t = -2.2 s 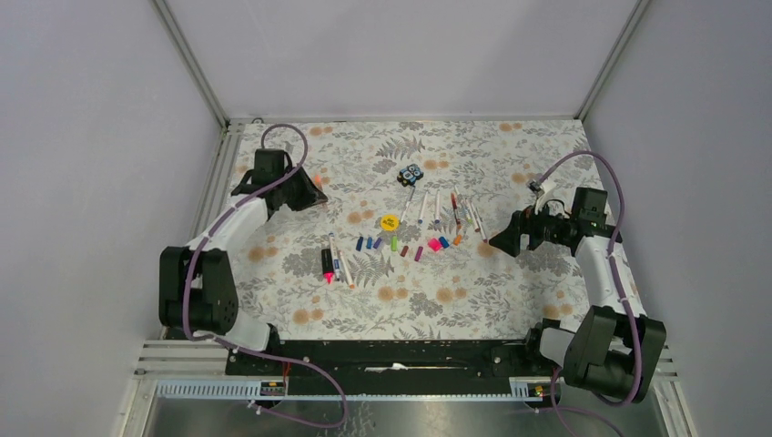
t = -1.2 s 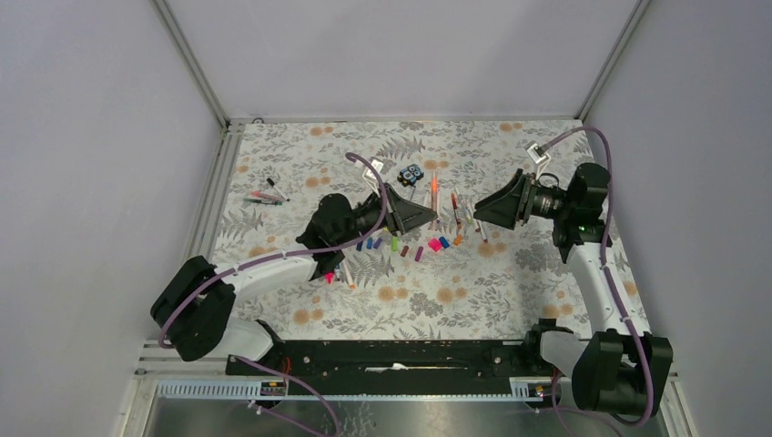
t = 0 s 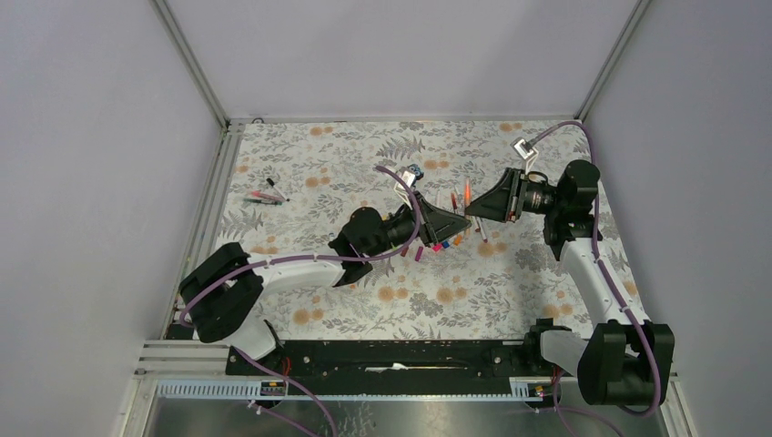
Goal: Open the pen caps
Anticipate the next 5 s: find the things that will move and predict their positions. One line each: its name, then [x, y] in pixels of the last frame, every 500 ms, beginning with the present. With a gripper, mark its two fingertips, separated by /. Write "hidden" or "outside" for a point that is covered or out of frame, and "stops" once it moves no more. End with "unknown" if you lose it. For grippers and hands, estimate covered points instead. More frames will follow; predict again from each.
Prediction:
orange pen: [467, 206] [469, 206] [467, 214] [466, 234] [467, 235] [466, 234] [466, 233] [465, 230] [463, 236] [462, 248] [470, 247]
pale orange pen cap: [467, 186] [469, 186] [467, 193] [466, 214] [467, 216] [466, 215] [466, 214] [465, 211] hidden hidden hidden
robot's left gripper: [469, 221]/[470, 222] [471, 221]/[472, 222] [439, 209]/[456, 224] [431, 199]/[448, 211] [461, 210]/[474, 216] [470, 216]/[471, 216] [470, 208]/[471, 209] [468, 205]/[470, 206] [466, 200]/[468, 201] [415, 87]/[417, 88] [398, 129]/[400, 129]
robot's right gripper: [464, 209]/[464, 207] [461, 211]/[460, 210] [460, 218]/[460, 218] [459, 235]/[459, 235] [459, 238]/[459, 238] [459, 237]/[459, 237] [459, 233]/[459, 233] [458, 230]/[458, 230] [456, 227]/[456, 227] [453, 257]/[453, 257] [467, 246]/[467, 245]

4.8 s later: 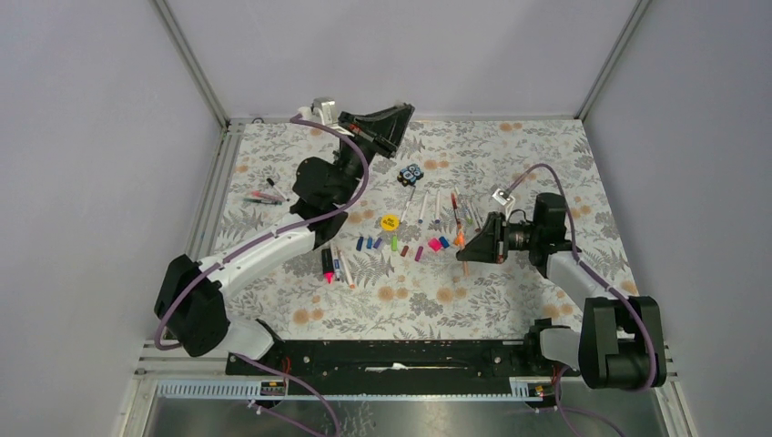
orange pen: [463, 251] [483, 238] [497, 232] [502, 228] [498, 228] [491, 229] stops
robot's left gripper: [408, 105]/[410, 105] [390, 179]/[391, 179] [409, 237]/[411, 237] [427, 264]/[429, 264] [425, 267]/[427, 267] [426, 268]/[428, 268] [433, 269]/[435, 270] [429, 268]/[435, 269] [424, 263]/[438, 266] [391, 223]/[419, 231] [316, 197]/[351, 192]
robot's right gripper: [457, 254]/[457, 254] [480, 230]/[480, 230] [492, 232]/[493, 232] [500, 228]/[500, 228] [496, 232]/[498, 232] [493, 231]/[501, 232] [495, 228]/[505, 228] [496, 228]/[505, 228] [496, 227]/[506, 227] [499, 223]/[509, 221] [494, 231]/[512, 222]

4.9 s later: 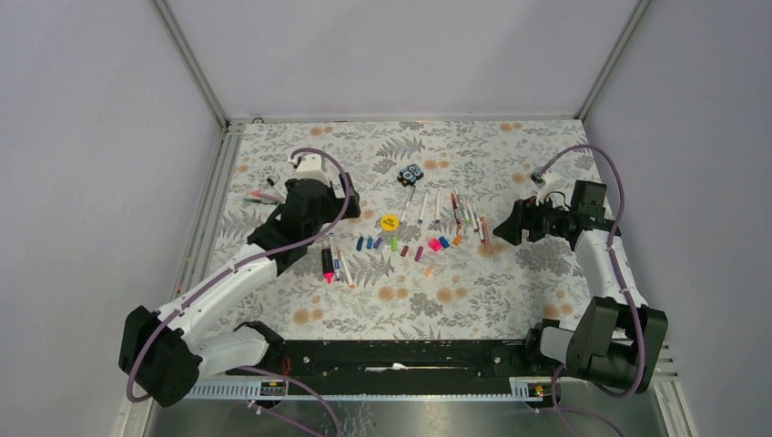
white marker: [277, 190] hidden [277, 190] [277, 190] [277, 190] [279, 190] [282, 190] [284, 189] [295, 180] [345, 178] [409, 197]
black marker cap: [270, 181] hidden hidden hidden hidden hidden hidden hidden hidden [341, 161] [407, 178]
robot's left gripper: [323, 199]/[358, 195] [286, 198]/[316, 183] [274, 197]/[300, 178] [268, 186]/[287, 173] [274, 189]/[285, 182] [276, 189]/[285, 183] [277, 191]/[285, 187] [283, 189]/[285, 188] [298, 178]/[299, 178] [351, 185]/[351, 185] [412, 198]/[412, 198]
robot's right gripper: [494, 230]/[512, 223] [495, 229]/[514, 221] [495, 229]/[513, 221] [495, 229]/[513, 220] [494, 230]/[513, 221] [494, 230]/[513, 221] [494, 230]/[513, 221] [495, 230]/[513, 221] [493, 231]/[511, 221] [486, 236]/[498, 221] [461, 233]/[463, 220]

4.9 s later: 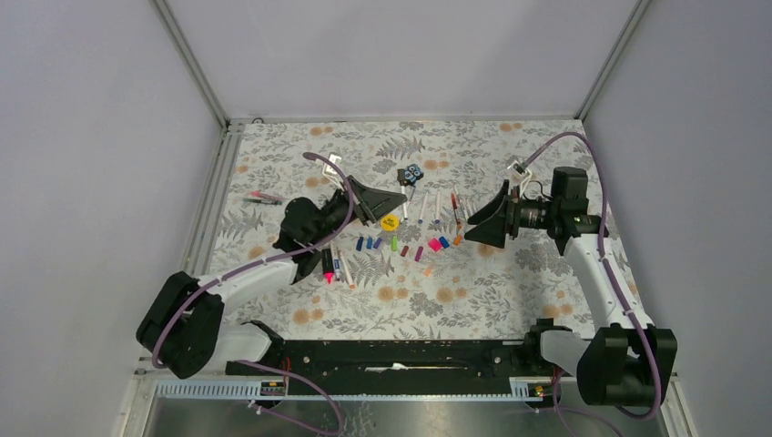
white marker: [403, 196] [439, 205] [453, 210] [455, 216] [455, 223] [455, 223] [455, 224] [456, 227] [458, 238] [457, 252] [469, 250]
black marker cap: [401, 176] [436, 186] [451, 191] [453, 197] [452, 205] hidden hidden hidden hidden hidden hidden
robot's left gripper: [406, 196]/[406, 196] [444, 208]/[444, 208] [457, 212]/[458, 213] [455, 210]/[462, 215] [434, 190]/[451, 202] [455, 200]/[463, 206] [461, 202]/[464, 204] [462, 202]/[463, 203] [464, 205]/[465, 206] [448, 185]/[450, 186] [398, 129]/[399, 130]
robot's right gripper: [465, 234]/[468, 220] [454, 228]/[452, 221] [451, 228]/[451, 225] [451, 227]/[451, 227] [452, 240]/[452, 240] [452, 240]/[452, 240] [452, 240]/[452, 240] [453, 243]/[451, 239] [452, 233]/[451, 230] [449, 237]/[449, 237] [458, 248]/[458, 248]

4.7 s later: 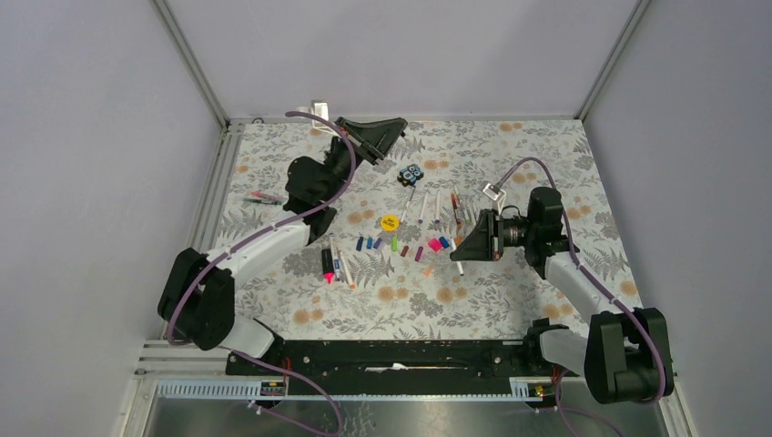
white marker: [457, 257] [480, 244] [494, 236] [497, 236] [500, 236] [501, 235] [505, 238] [508, 239] [496, 235] stops
robot's left gripper: [404, 120]/[406, 121] [399, 167]/[400, 167] [421, 247]/[423, 247] [443, 277]/[446, 278] [447, 279]/[450, 280] [443, 270]/[452, 273] [438, 266]/[448, 269] [403, 240]/[426, 248] [345, 227]/[378, 229] [337, 227]/[370, 226] [319, 223]/[351, 215]
robot's right gripper: [450, 255]/[450, 255] [474, 235]/[474, 235] [495, 231]/[495, 231] [497, 231]/[497, 231] [497, 231]/[497, 231] [497, 232]/[497, 232] [503, 234]/[503, 234] [505, 236]/[507, 236] [503, 232]/[511, 233] stops

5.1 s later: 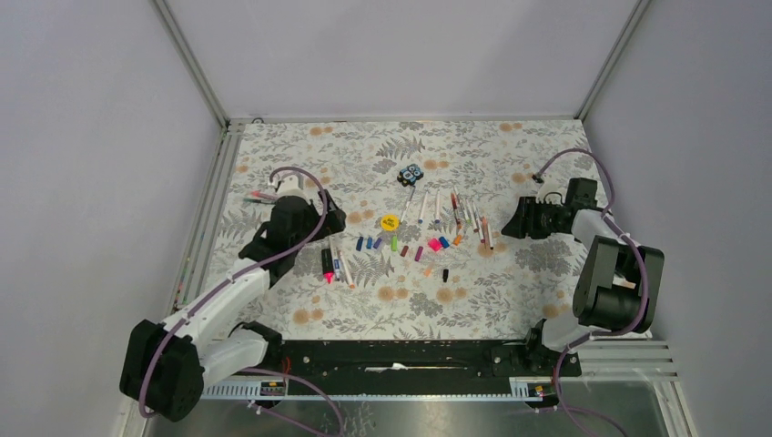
dark green pen: [263, 200] hidden [263, 200] [263, 200] [264, 198] [264, 197] [264, 197] [266, 200] [282, 209] [297, 215] [299, 215]
robot's left gripper: [313, 223]/[344, 213] [282, 213]/[305, 191] [266, 199]/[280, 184] [263, 196]/[274, 184] [264, 200]/[274, 188] [264, 202]/[274, 191] [267, 202]/[276, 194] [272, 212]/[279, 206] [286, 221]/[293, 217] [302, 228]/[311, 224] [296, 224]/[311, 218]

